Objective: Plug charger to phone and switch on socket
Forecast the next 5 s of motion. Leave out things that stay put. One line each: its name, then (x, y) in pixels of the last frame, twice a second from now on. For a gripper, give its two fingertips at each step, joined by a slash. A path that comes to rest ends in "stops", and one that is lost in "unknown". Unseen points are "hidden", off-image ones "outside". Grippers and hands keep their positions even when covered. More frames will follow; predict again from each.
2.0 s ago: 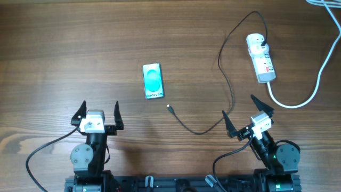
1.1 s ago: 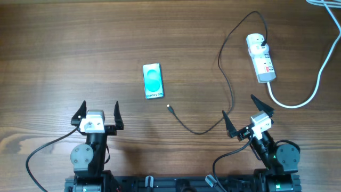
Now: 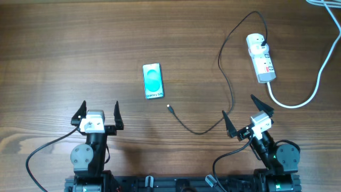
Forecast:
robot's left gripper: (86, 102)/(116, 102) (87, 102)/(116, 102) (86, 102)/(116, 102) (87, 102)/(116, 102) (86, 101)/(116, 102) (82, 92)/(116, 97) (86, 78)/(117, 83) (94, 48)/(122, 40) (107, 48)/(122, 43) (123, 68)/(151, 63) (138, 79)/(163, 75)

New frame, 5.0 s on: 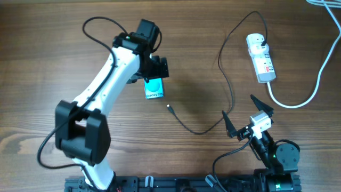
robot's left gripper: (138, 79)/(163, 75) (141, 78)/(165, 75) (143, 79)/(166, 77) (141, 81)/(164, 78) (141, 86)/(163, 84) (143, 83)/(162, 80) (143, 85)/(160, 83) (143, 88)/(159, 86) (143, 88)/(158, 86) (142, 86)/(157, 84) (150, 89)/(164, 83)

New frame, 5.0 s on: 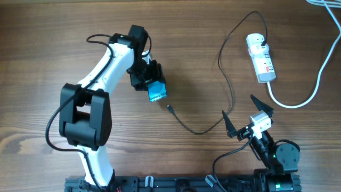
blue-screen Galaxy phone: (154, 85) (163, 84) (172, 83) (177, 83) (177, 85) (177, 86) (188, 101) (184, 102) (184, 103) (184, 98) (187, 81)
robot's left gripper: (150, 89)/(164, 83) (167, 89)/(178, 80) (172, 91)/(181, 79) (174, 90)/(183, 77) (174, 89)/(183, 77) (174, 93)/(182, 84) (183, 105)/(194, 101) (181, 105)/(191, 103) (180, 105)/(191, 104) (180, 104)/(194, 100) (188, 87)/(191, 80)
robot's right gripper: (223, 111)/(250, 96) (223, 111)/(250, 95) (218, 117)/(243, 97) (217, 117)/(231, 103) (207, 73)/(215, 72) (196, 82)/(209, 93) (191, 82)/(201, 94) (187, 95)/(193, 100) (187, 95)/(188, 96) (187, 92)/(188, 92) (185, 71)/(185, 71)

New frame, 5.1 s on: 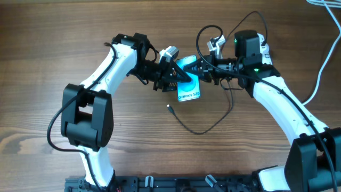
blue-screen Galaxy phone: (188, 78) (190, 75) (191, 79) (187, 85) (183, 87) (183, 89) (183, 89) (183, 89) (184, 93) (185, 100) (190, 108)
robot's left gripper: (188, 86)/(191, 80) (191, 79)/(191, 79) (190, 86)/(191, 86) (187, 91)/(188, 91) (183, 91)/(183, 90) (185, 96)/(185, 95) (185, 94)/(186, 93) (188, 95)/(189, 95) (189, 99)/(189, 98) (186, 107)/(187, 106) (200, 112)/(200, 111)
robot's right gripper: (185, 69)/(185, 70) (185, 65)/(186, 65) (191, 57)/(196, 67) (199, 95)/(199, 95) (184, 104)/(184, 104) (186, 103)/(186, 103) (184, 97)/(184, 97) (183, 97)/(183, 97) (206, 88)/(216, 94) (256, 95)/(267, 103) (261, 91)/(285, 106)

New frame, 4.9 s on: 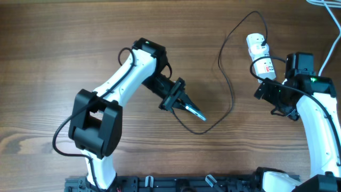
blue-screen Galaxy phone: (191, 109) (188, 103) (185, 96) (184, 92) (184, 91) (184, 91) (184, 91) (184, 94) (167, 97) (160, 86) (161, 68)
robot's left gripper: (198, 112)/(198, 111) (199, 106)/(200, 105) (194, 101)/(194, 100) (193, 94)/(193, 93) (193, 94)/(193, 92) (193, 94)/(193, 92) (193, 94)/(193, 93) (192, 95)/(192, 95) (164, 113)/(164, 112) (164, 81)/(164, 80) (160, 71)/(161, 70)
robot's right gripper: (260, 94)/(285, 109) (264, 72)/(288, 88) (264, 72)/(288, 88) stops

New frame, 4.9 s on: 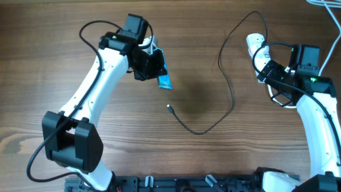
blue-screen Galaxy phone: (163, 69) (155, 66) (152, 58) (151, 57) stops
robot's left gripper: (165, 73)/(166, 73) (159, 70)/(159, 70) (156, 62)/(157, 62) (154, 61)/(154, 61) stops
robot's right gripper: (264, 72)/(288, 88) (240, 75)/(250, 80) (180, 111)/(191, 105) (172, 121)/(181, 113) (178, 115)/(180, 113) (177, 120)/(183, 114) (179, 117)/(188, 110) (176, 117)/(185, 108) (179, 111)/(184, 106) (176, 112)/(183, 105) (175, 110)/(182, 103)

